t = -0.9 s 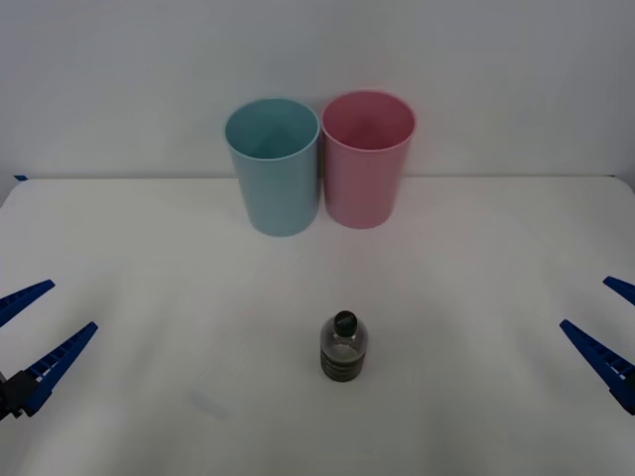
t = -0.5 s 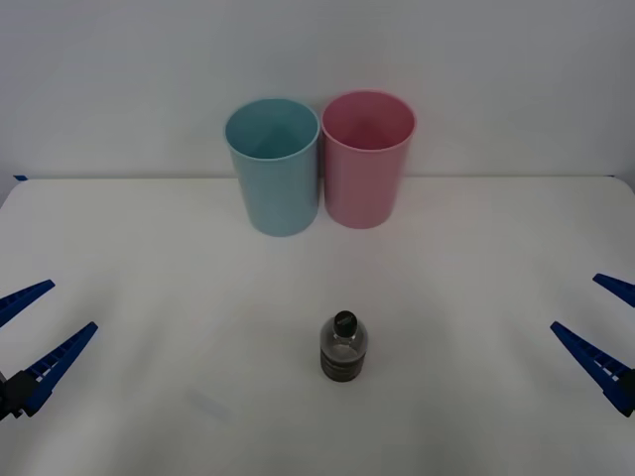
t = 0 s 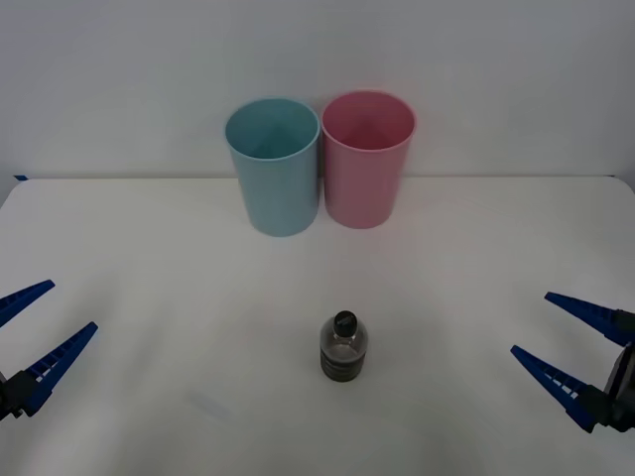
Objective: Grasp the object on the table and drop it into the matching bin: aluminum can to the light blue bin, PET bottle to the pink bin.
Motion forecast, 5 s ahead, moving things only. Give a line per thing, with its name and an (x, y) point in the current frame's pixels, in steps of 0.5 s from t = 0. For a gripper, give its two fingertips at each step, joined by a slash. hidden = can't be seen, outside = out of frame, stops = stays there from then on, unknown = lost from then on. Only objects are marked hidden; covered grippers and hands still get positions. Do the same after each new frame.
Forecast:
PET bottle with black cap: (343, 347) (343, 347) (343, 347) (343, 347) (343, 347) (343, 347) (343, 346) (342, 343) (346, 334) (357, 312) (376, 253)
robot's right gripper: (521, 348)/(552, 300) (483, 363)/(508, 308) (440, 371)/(461, 317) (400, 376)/(423, 320) (358, 382)/(383, 324) (332, 375)/(359, 318) (329, 369)/(353, 321) (335, 349)/(339, 340) (337, 341)/(342, 333) (349, 319)/(354, 310) (364, 264)/(369, 256)

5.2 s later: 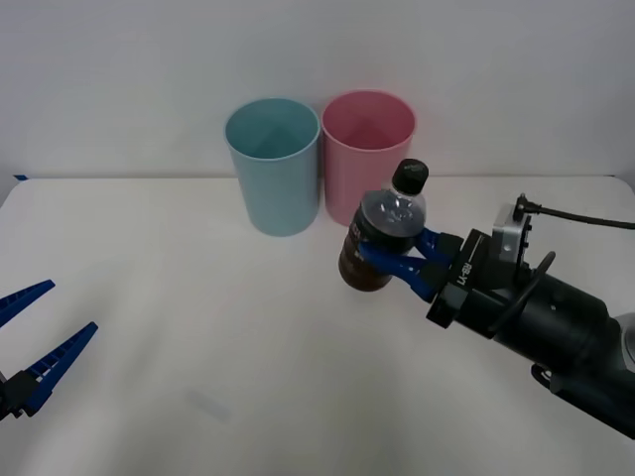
PET bottle with black cap: (383, 228) (402, 145) (404, 86) (386, 63) (371, 57) (372, 60) (366, 124) (363, 162) stops
robot's right gripper: (371, 236)/(377, 229) (389, 154)/(396, 148) (393, 92)/(400, 87) (373, 66)/(380, 62) (363, 63)/(369, 59) (361, 65)/(375, 57) (344, 74)/(391, 49) (356, 97)/(403, 66) (386, 158)/(429, 117) (415, 233)/(450, 182) (459, 307)/(489, 242)

